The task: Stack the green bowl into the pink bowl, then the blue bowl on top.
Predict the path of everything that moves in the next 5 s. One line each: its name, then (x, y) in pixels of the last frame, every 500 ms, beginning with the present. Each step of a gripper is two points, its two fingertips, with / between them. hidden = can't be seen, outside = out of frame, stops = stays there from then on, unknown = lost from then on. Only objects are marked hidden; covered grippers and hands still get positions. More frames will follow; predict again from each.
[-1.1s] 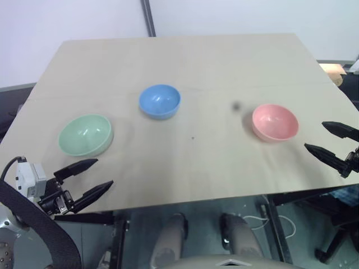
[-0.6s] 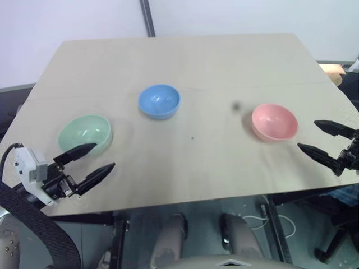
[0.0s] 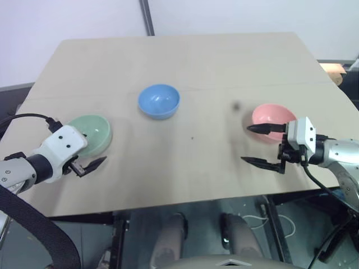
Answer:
pink bowl: (274, 123) (274, 123) (272, 122) (254, 113) (204, 123) (204, 123) (204, 123) (204, 123) (210, 124) (208, 121) (204, 118)
green bowl: (85, 135) (85, 135) (82, 136) (82, 136) (79, 138) (79, 138) (79, 138) (74, 132) (172, 94) (210, 116) (204, 113)
left gripper: (87, 135)/(107, 156) (119, 126)/(139, 150) (137, 128)/(141, 164) (136, 124)/(145, 156) (120, 121)/(139, 141) (86, 129)/(112, 149) (76, 138)/(98, 159) (82, 144)/(90, 153) (172, 110)/(177, 117) (200, 113)/(193, 121) (154, 88)/(157, 97)
right gripper: (246, 128)/(241, 157) (255, 123)/(243, 143) (266, 127)/(250, 139) (241, 125)/(234, 129) (197, 134)/(195, 144) (200, 120)/(194, 142) (208, 123)/(202, 143) (210, 122)/(204, 143) (239, 115)/(224, 139) (259, 122)/(239, 144) (256, 119)/(237, 142)

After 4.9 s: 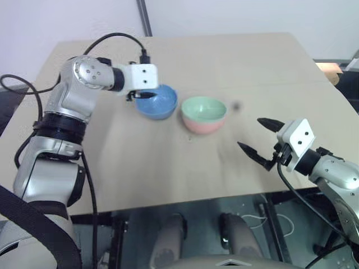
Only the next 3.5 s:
pink bowl: (204, 117) (204, 121) (207, 123) stops
green bowl: (204, 113) (204, 116) (207, 119) stops
blue bowl: (156, 101) (157, 101) (155, 102) (156, 102) (156, 101) (172, 95) (202, 103) (208, 115)
left gripper: (154, 85)/(158, 95) (153, 99)/(157, 108) (154, 107)/(158, 117) (153, 107)/(156, 120) (158, 110)/(160, 120) (173, 109)/(176, 118) (197, 102)/(198, 120) (203, 92)/(203, 121)
right gripper: (257, 119)/(237, 142) (253, 119)/(235, 141) (252, 120)/(234, 142) (250, 120)/(232, 142) (247, 119)/(229, 141) (248, 119)/(230, 142) (254, 120)/(235, 141) (255, 120)/(236, 141)

